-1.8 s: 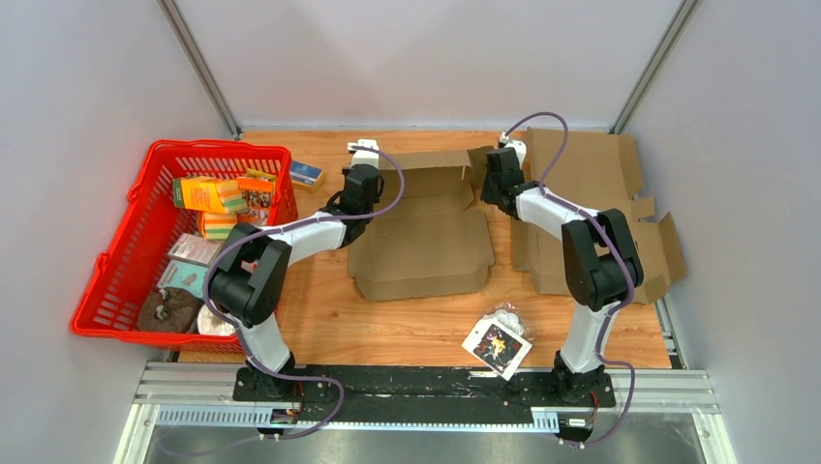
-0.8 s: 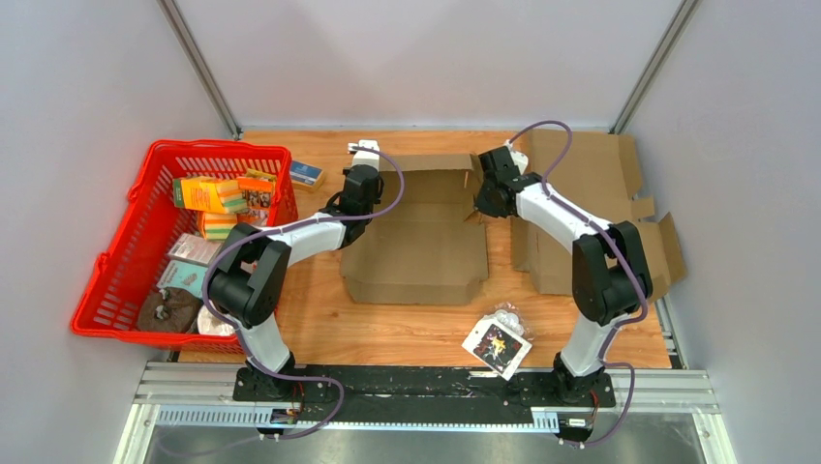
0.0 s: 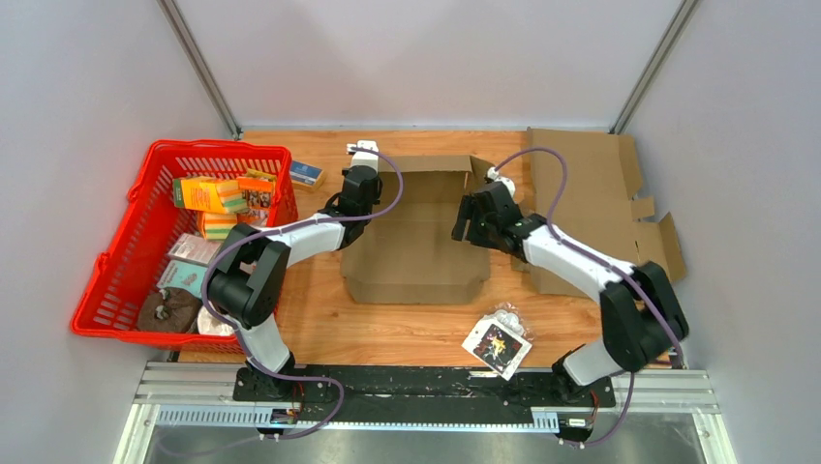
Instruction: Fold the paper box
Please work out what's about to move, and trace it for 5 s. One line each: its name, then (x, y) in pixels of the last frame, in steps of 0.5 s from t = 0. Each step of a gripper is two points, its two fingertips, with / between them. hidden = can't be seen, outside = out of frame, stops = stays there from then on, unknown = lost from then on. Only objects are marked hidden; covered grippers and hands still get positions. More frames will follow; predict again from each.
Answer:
robot's left gripper: (363, 181)/(363, 181) (363, 181)/(363, 181) (363, 181)/(363, 181) (363, 181)/(363, 181) (363, 182)/(363, 182) (361, 181)/(361, 181) (361, 181)/(361, 181) (362, 182)/(362, 182) (355, 189)/(373, 190) (355, 211)/(373, 216) (415, 282)/(424, 306)
robot's right gripper: (455, 232)/(480, 237) (522, 174)/(548, 179) (483, 194)/(491, 194) (486, 215)/(510, 211) (462, 193)/(480, 184) (457, 183)/(468, 180) (466, 173)/(467, 173) (466, 196)/(501, 196) (457, 264)/(488, 266) (469, 290)/(474, 291) (465, 281)/(465, 281)

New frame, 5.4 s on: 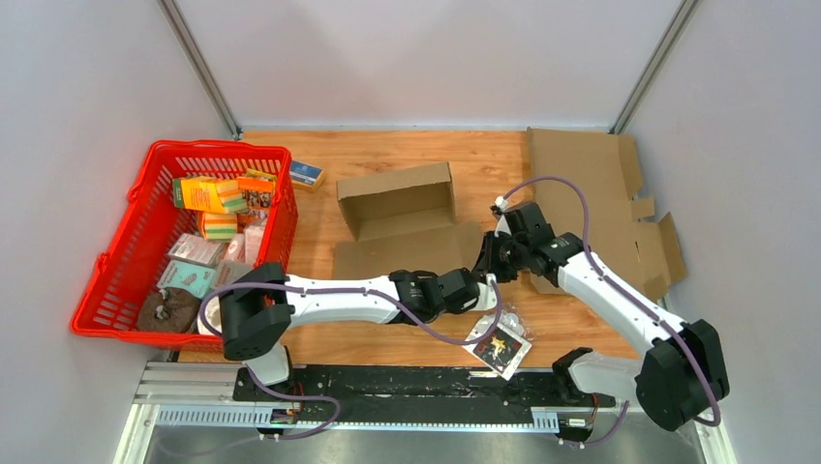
brown cardboard box: (404, 233) (365, 231) (364, 245) (389, 269) (405, 252) (402, 235) (403, 235) (404, 235) (400, 235) stops
robot's left gripper: (435, 285)/(435, 285) (435, 229)/(435, 229) (394, 196)/(394, 196) (379, 192)/(379, 192) (352, 198)/(367, 171) (332, 225)/(357, 226) (310, 191)/(337, 196) (329, 186)/(336, 188) (330, 187)/(330, 187) stops
robot's right gripper: (469, 279)/(471, 279) (519, 219)/(561, 224) (442, 287)/(473, 262) (443, 273)/(478, 257) (472, 239)/(472, 239) (465, 202)/(465, 202) (461, 197)/(461, 197) (459, 199)/(468, 193) (488, 273)/(524, 279) (496, 302)/(530, 318) (498, 306)/(527, 317)

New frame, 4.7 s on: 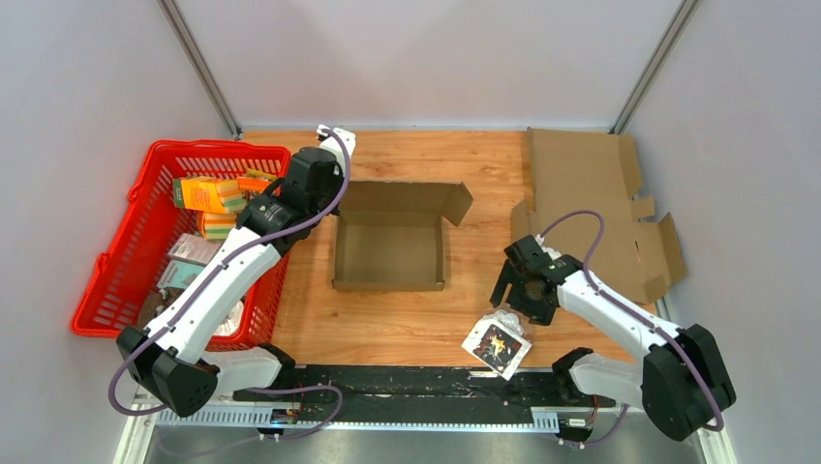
brown cardboard box: (394, 235) (396, 235) (398, 235) (403, 234) (406, 235) (410, 234) (411, 220) (409, 211) (406, 199) (408, 190) (415, 189)
clear plastic bag of white parts: (505, 322) (507, 310) (508, 299) (485, 274) (409, 250) (394, 244) (394, 239) (392, 235) (390, 225) (393, 217) (402, 214)
robot's left gripper: (328, 188)/(328, 188) (330, 189)/(330, 189) (330, 189)/(330, 189) (333, 194)/(333, 194) (337, 197)/(337, 197) (341, 200)/(341, 200) (310, 187)/(336, 195) (331, 183)/(354, 193) (327, 160)/(350, 170) (337, 154)/(356, 162) (372, 177)/(383, 182)
robot's right gripper: (496, 306)/(528, 319) (502, 305)/(522, 313) (509, 303)/(516, 305) (495, 262)/(497, 262) (434, 213)/(464, 210) (455, 205)/(472, 199) (471, 193)/(472, 193) (472, 194)/(472, 194) (474, 186)/(474, 186) (477, 186)/(477, 186) (485, 183)/(485, 183)

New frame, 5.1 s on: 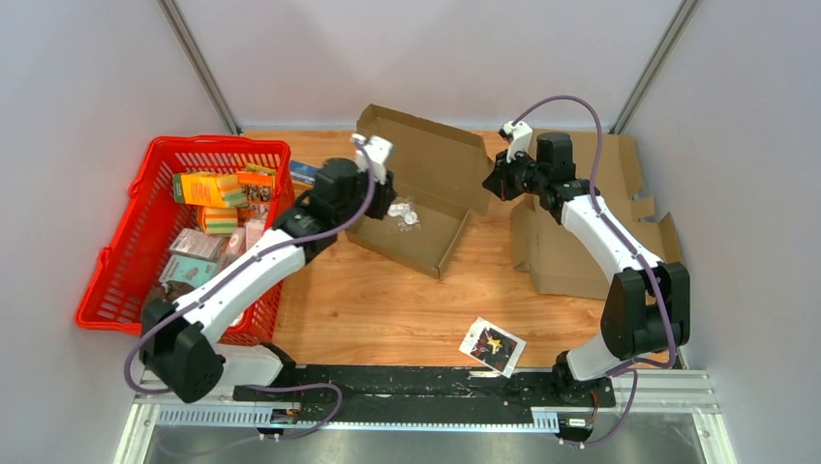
robot's left gripper: (386, 188)/(394, 192) (448, 249)/(449, 250) (475, 260)/(478, 262) (349, 142)/(374, 150) (317, 110)/(337, 109) (348, 156)/(355, 156) (338, 167)/(358, 170) (337, 164)/(356, 169) (337, 155)/(358, 162) (350, 159)/(364, 165) (365, 159)/(365, 159)

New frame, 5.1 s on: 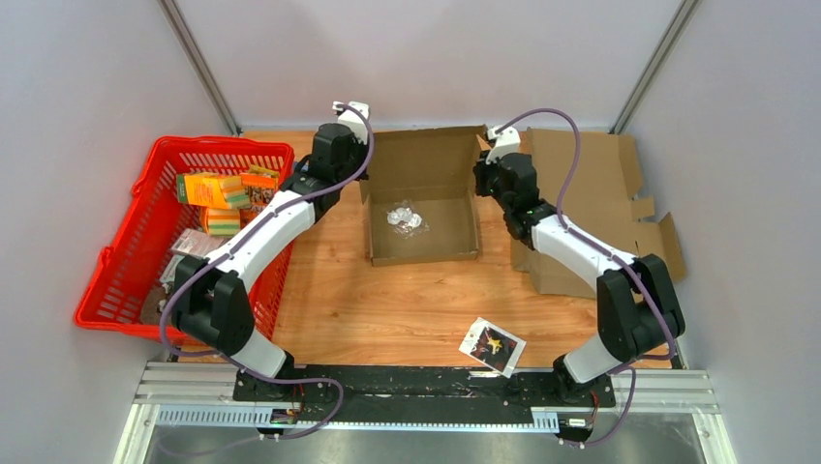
brown cardboard box: (422, 196) (420, 201) (423, 213) (424, 219) (427, 222) (427, 216) stops
robot's left gripper: (363, 157)/(363, 157) (366, 163)/(366, 163) (367, 175)/(367, 175) (371, 181)/(371, 181) (372, 187)/(372, 187) (354, 217)/(372, 218) (380, 201)/(393, 204) (398, 225)/(408, 226) (392, 232)/(402, 233) (399, 226)/(410, 227) (381, 224)/(399, 226)
robot's right gripper: (474, 169)/(474, 169) (473, 181)/(473, 181) (473, 196)/(476, 196) (474, 237)/(508, 244) (432, 167)/(448, 196) (436, 185)/(442, 199) (437, 249)/(462, 267) (461, 199)/(476, 203) (455, 208)/(462, 211) (467, 209)/(472, 212) (473, 197)/(485, 202)

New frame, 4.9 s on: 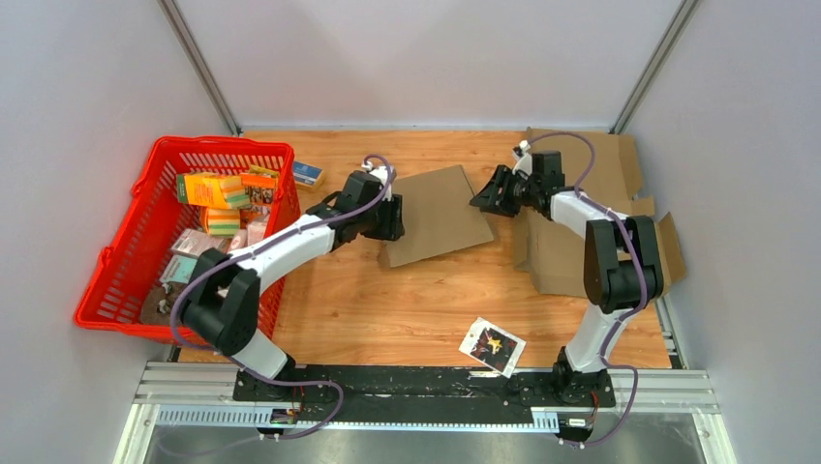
brown cardboard box: (432, 215) (431, 215) (433, 213) (440, 208) (443, 203) (445, 199) (438, 213) (430, 228) (425, 233) (424, 230) (422, 227)
robot's left gripper: (386, 228)/(402, 230) (360, 233)/(382, 230) (368, 233)/(389, 227) (383, 223)/(401, 213) (392, 217)/(407, 204) (402, 215)/(412, 202) (392, 221)/(400, 204) (378, 241)/(386, 220) stops
robot's right gripper: (472, 202)/(482, 207) (473, 201)/(480, 204) (483, 202)/(484, 203) (491, 203)/(492, 203) (495, 202)/(496, 203) (494, 203)/(504, 212) (433, 224)/(465, 201) (408, 269)/(427, 232) (409, 264)/(426, 229) (411, 255)/(427, 225) (413, 253)/(425, 229)

